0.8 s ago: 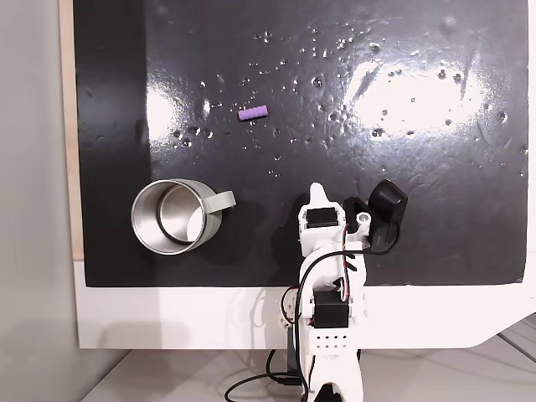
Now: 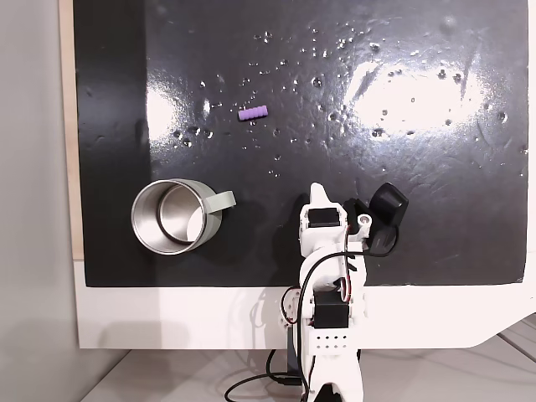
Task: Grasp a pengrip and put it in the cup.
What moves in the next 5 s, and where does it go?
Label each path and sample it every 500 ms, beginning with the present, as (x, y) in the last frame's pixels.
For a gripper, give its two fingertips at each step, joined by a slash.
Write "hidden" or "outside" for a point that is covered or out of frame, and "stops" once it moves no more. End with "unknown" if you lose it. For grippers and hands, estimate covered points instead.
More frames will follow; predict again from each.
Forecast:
gripper: (323, 185)/(323, 185) (325, 173)/(325, 173) (321, 129)/(321, 129) (285, 112)/(285, 112) (273, 121)/(276, 104) (264, 119)/(267, 102) (261, 122)/(263, 105) (258, 122)/(258, 121) (253, 113)/(253, 112) (229, 141)/(229, 140) (182, 186)/(182, 185)

